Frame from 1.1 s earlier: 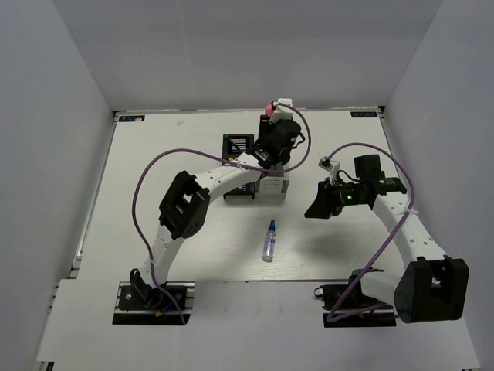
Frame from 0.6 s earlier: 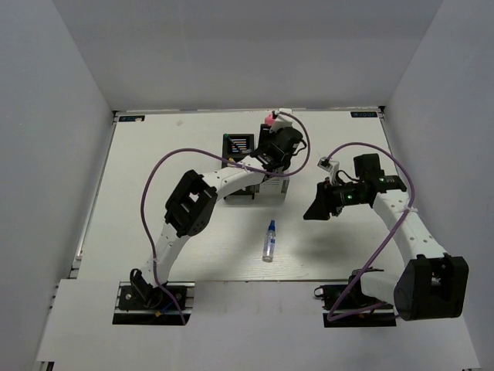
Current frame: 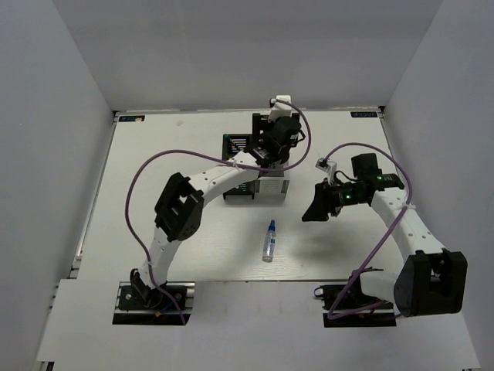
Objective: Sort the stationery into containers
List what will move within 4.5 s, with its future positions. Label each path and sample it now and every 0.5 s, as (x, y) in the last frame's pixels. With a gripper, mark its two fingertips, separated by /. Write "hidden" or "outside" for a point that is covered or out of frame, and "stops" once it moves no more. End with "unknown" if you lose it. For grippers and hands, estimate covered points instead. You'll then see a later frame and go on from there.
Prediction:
clear bottle with blue cap: (269, 241) (269, 241) (269, 241) (268, 243) (260, 225) (256, 179) (262, 160) (267, 160) (268, 167) (268, 168)
robot's left gripper: (260, 127)/(285, 127) (205, 144)/(234, 137) (184, 206)/(210, 197) (186, 213)/(211, 204) (190, 217)/(215, 207) (189, 217)/(213, 207) (190, 218)/(215, 208) (194, 217)/(218, 208) (195, 216)/(219, 207) (208, 208)/(233, 202)
robot's right gripper: (301, 218)/(308, 213) (288, 233)/(296, 229) (267, 239)/(280, 235) (261, 244)/(269, 239) (259, 242)/(265, 236) (252, 179)/(257, 171) (260, 158)/(264, 150) (262, 159)/(265, 151) (267, 155)/(277, 135) (287, 173)/(302, 157)

